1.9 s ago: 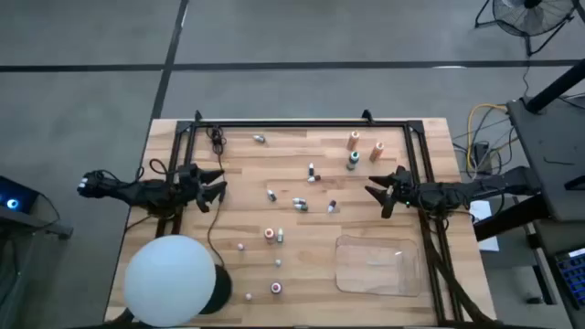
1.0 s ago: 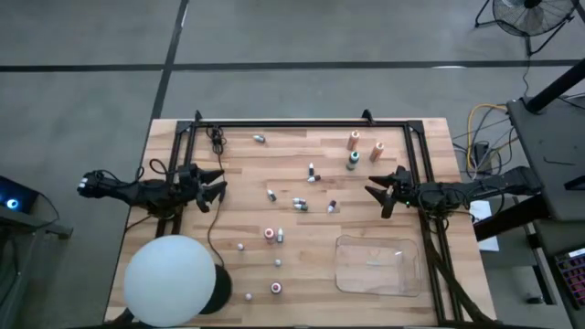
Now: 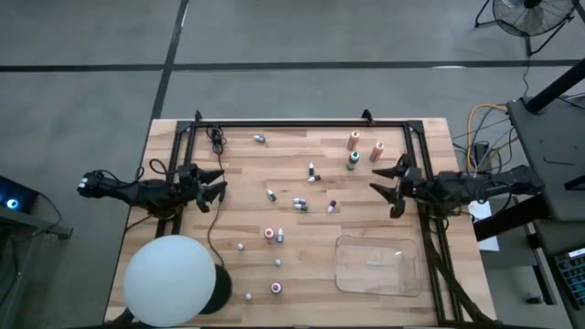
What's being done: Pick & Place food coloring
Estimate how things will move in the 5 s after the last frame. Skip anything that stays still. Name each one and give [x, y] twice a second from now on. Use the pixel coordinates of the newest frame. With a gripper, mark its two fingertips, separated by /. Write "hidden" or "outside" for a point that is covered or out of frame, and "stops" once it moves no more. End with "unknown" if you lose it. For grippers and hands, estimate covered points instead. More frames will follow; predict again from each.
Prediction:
right gripper: [371, 171]/[369, 185] [376, 156]/[373, 172] [371, 150]/[368, 167] [359, 152]/[358, 169] [350, 162]/[353, 178] [341, 176]/[349, 190] [334, 188]/[344, 198] [331, 193]/[341, 202] [327, 198]/[338, 206] [327, 201]/[338, 207] [327, 203]/[337, 209]

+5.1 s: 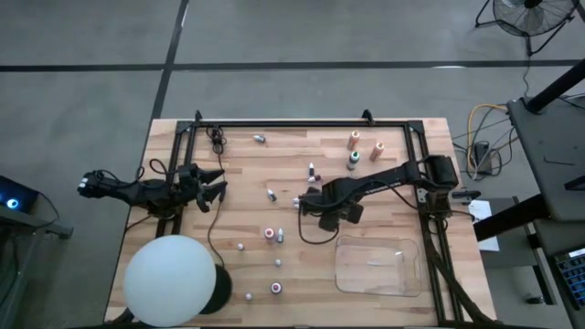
right gripper: [326, 204]/[337, 209] [326, 205]/[336, 210] [327, 205]/[335, 209] [328, 205]/[335, 208] [328, 202]/[335, 207] [330, 196]/[332, 203] [333, 189]/[330, 198] [335, 185]/[328, 195] [335, 187]/[326, 194] [336, 189]/[326, 196] [337, 194]/[327, 200]

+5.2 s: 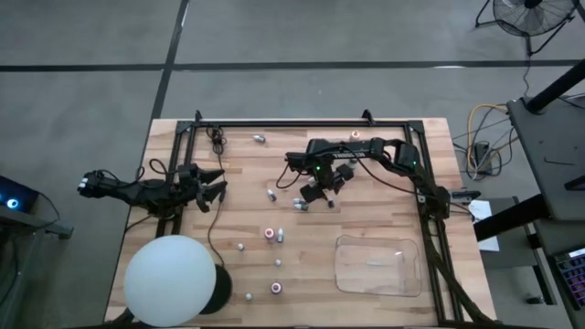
small food coloring bottle with white cap: [330, 202] [330, 202] [330, 202] [330, 202] [329, 200] hidden hidden hidden hidden [376, 250] [369, 260]
right gripper: [337, 196]/[327, 202] [335, 197]/[325, 202] [334, 199]/[326, 202] [333, 200]/[327, 203] [332, 199]/[326, 201] [338, 201]/[333, 205] [349, 208]/[345, 213] [360, 214]/[358, 221] [374, 226]/[373, 232] [374, 243]/[373, 251] [365, 257]/[365, 264]

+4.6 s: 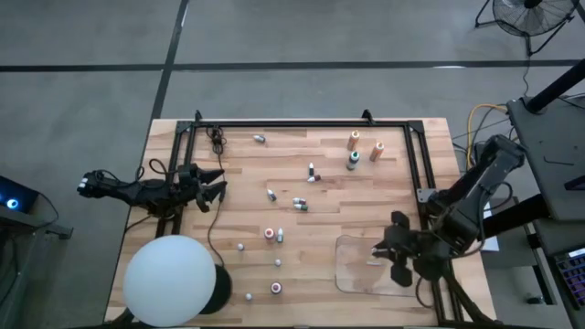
small food coloring bottle with white cap: [376, 250] [367, 262] [362, 259] [356, 256] [351, 254] [351, 256] [351, 260] [349, 267] [349, 273] [350, 278] [352, 282]
right gripper: [373, 247]/[372, 255] [363, 260]/[364, 266] [358, 255]/[359, 261] [352, 253]/[354, 260] [346, 251]/[349, 258] [346, 254]/[349, 260] [346, 258]/[349, 264] [345, 265]/[349, 271] [344, 271]/[349, 277] [346, 276]/[351, 281] [348, 281]/[353, 285]

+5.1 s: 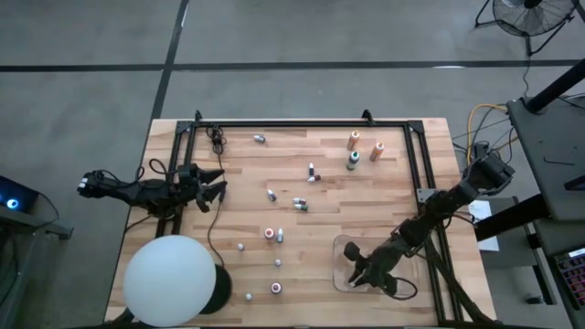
right gripper: [348, 281]/[354, 286] [347, 282]/[353, 288] [346, 283]/[352, 289] [349, 280]/[356, 287] [354, 275]/[364, 283] [354, 260]/[362, 269] [349, 239]/[354, 249] [340, 215]/[343, 225] [328, 189]/[329, 199] [330, 173]/[323, 184] [329, 166]/[317, 175]

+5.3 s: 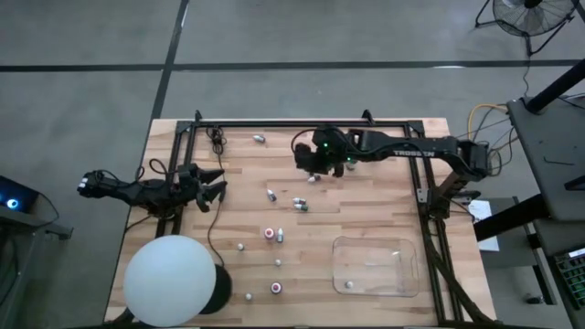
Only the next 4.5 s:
right gripper: [326, 172]/[312, 176] [310, 172]/[317, 184] stops

